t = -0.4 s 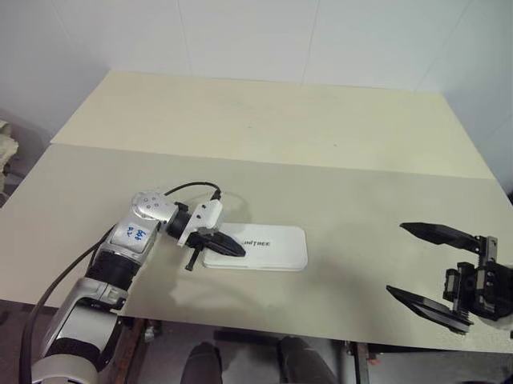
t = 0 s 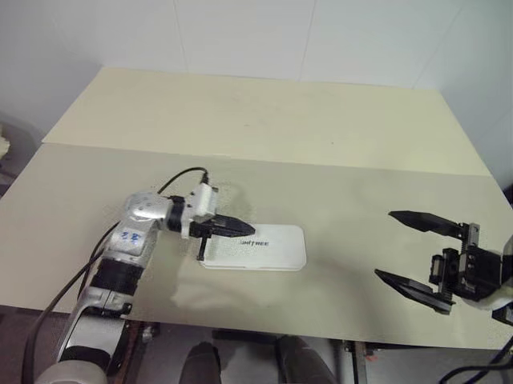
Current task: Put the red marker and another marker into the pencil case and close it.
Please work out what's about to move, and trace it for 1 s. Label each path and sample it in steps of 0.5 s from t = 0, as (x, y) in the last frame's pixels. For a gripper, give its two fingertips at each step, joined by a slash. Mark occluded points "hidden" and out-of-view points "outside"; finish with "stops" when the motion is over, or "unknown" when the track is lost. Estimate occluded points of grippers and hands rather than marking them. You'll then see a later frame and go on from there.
left gripper: (255, 230)/(254, 233) (191, 223)/(190, 227) (168, 197)/(172, 246)
right gripper: (389, 214)/(374, 270) (378, 196)/(372, 250) (375, 187)/(371, 239)

